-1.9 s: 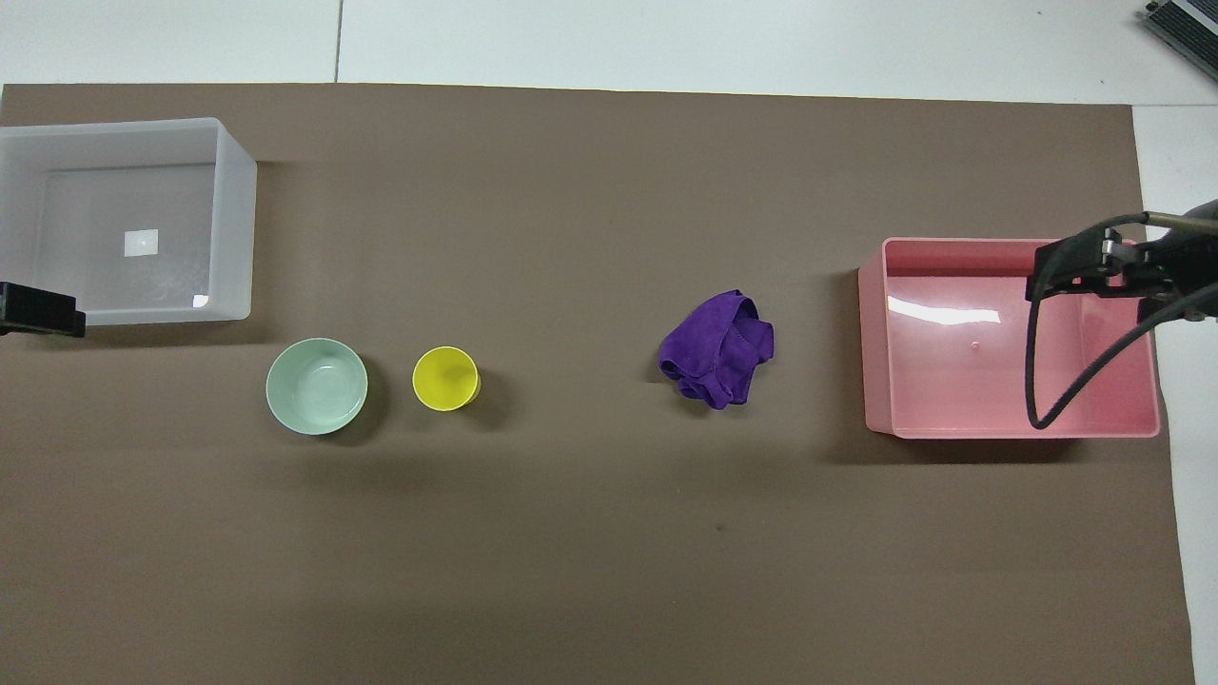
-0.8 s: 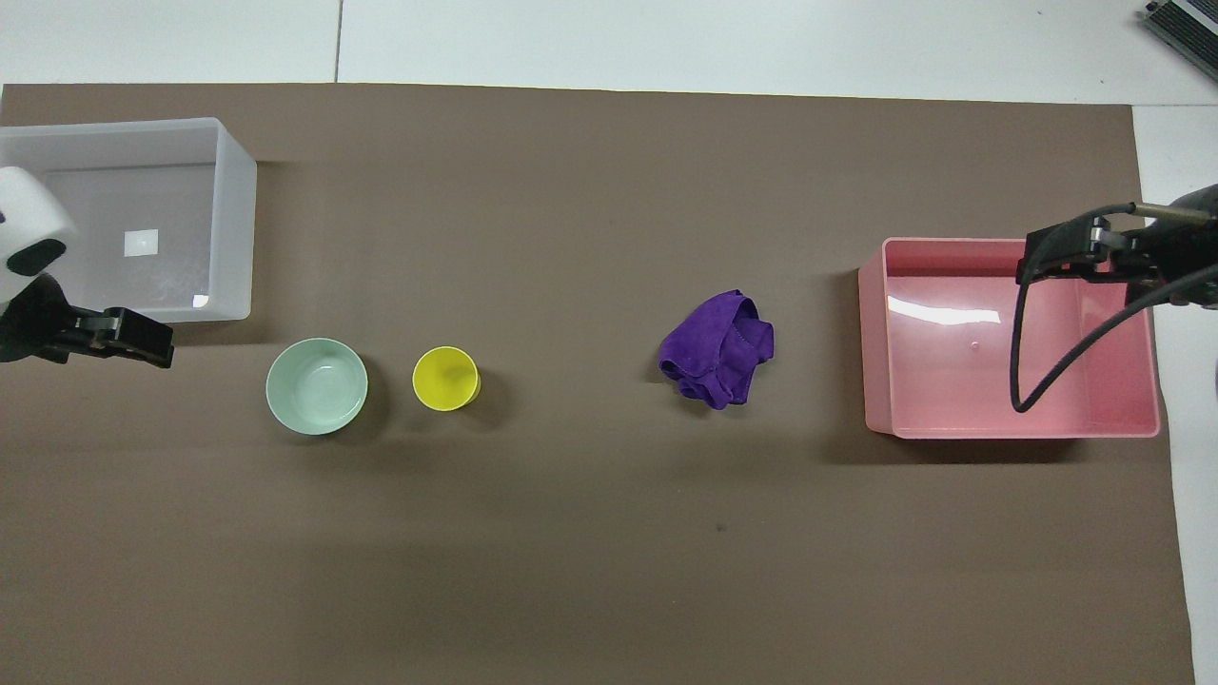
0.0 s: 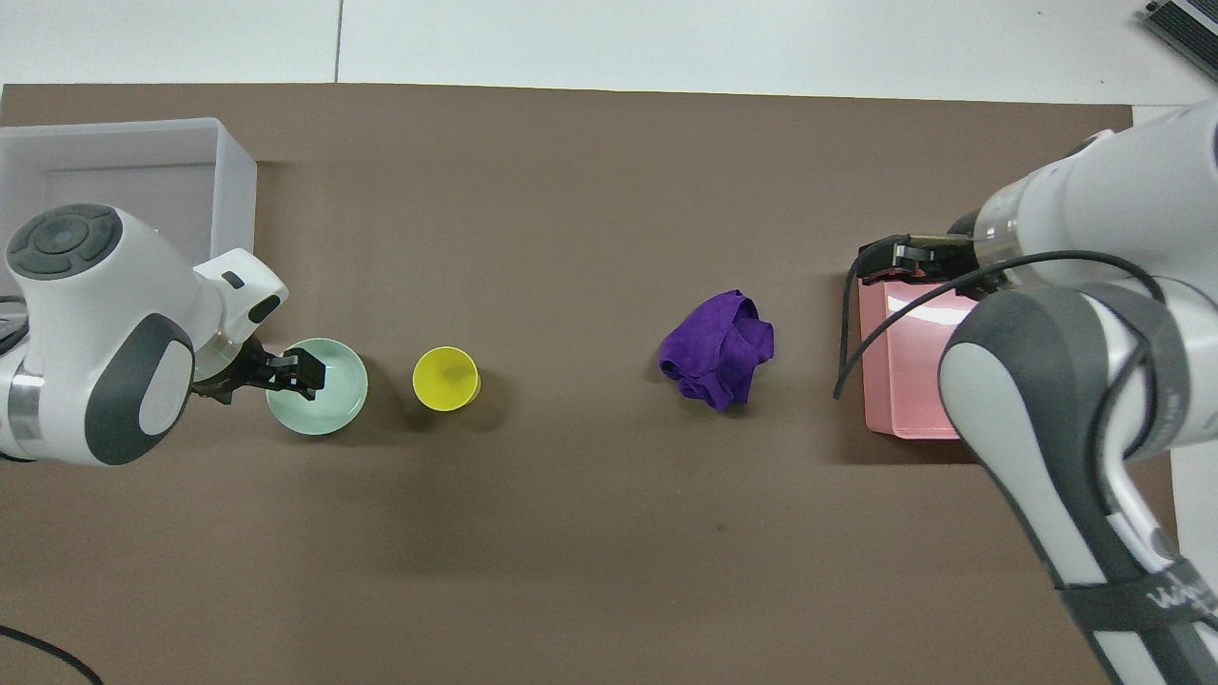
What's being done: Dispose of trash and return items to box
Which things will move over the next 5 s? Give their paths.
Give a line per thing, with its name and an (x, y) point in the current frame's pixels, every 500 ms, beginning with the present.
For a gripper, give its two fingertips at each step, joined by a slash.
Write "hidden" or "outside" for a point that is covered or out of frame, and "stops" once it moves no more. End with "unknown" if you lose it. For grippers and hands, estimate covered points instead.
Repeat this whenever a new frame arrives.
mint green bowl: (316, 386) (316, 386) (330, 388) (297, 366) (177, 315) (98, 276) (106, 259) (153, 261) (162, 256) stops
crumpled purple cloth: (718, 348) (718, 348) (718, 348) (719, 348) (735, 334) (824, 307) (946, 306) (1015, 338) (992, 335) (959, 331) (957, 331)
robot's left gripper: (307, 388)/(230, 393) (324, 390)/(255, 395) (306, 398)/(293, 398) (266, 377)/(263, 377) (121, 309)/(117, 310) (61, 269)/(58, 269) (64, 259)/(61, 260) (116, 265)/(113, 265) (143, 267)/(118, 268) (148, 230)/(71, 228) (248, 254)/(165, 240)
robot's right gripper: (952, 285)/(866, 275) (818, 297)/(742, 289) (744, 341)/(675, 333) (749, 352)/(695, 351) (730, 334)/(725, 334) (805, 296)/(799, 295) (971, 302)/(964, 300) (1042, 344)/(1035, 342) (1045, 321)/(1013, 310) (1123, 301)/(1028, 275) (1121, 307)/(1017, 280)

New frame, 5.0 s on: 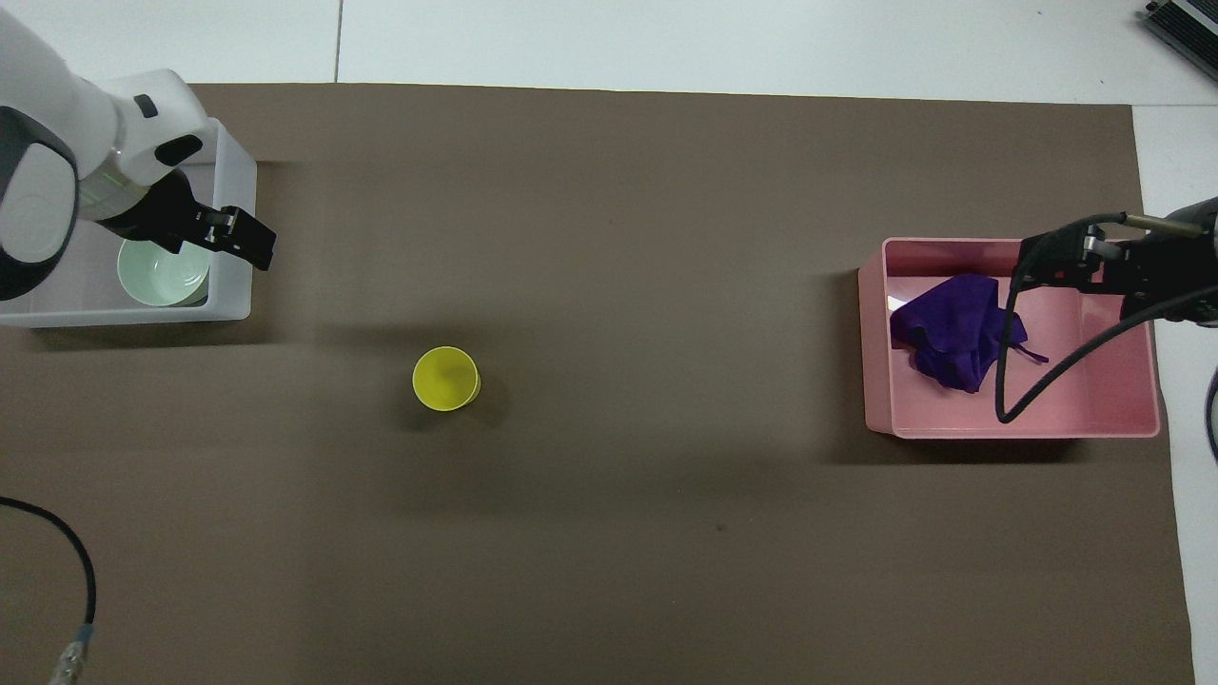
yellow cup: (445, 379) (445, 379) (445, 379) (442, 380) (430, 365) (352, 293) (158, 250) (124, 237) (146, 246) (159, 252) (158, 253)
robot's left gripper: (256, 256)/(174, 242) (395, 331)/(328, 313) (438, 375)/(376, 353) (425, 373)/(406, 367) (417, 362)/(414, 361) (328, 288)/(325, 287) (121, 247)/(117, 246) (70, 220)/(67, 219) (126, 247)/(122, 246) (142, 249)/(86, 233) (132, 265)/(45, 248)

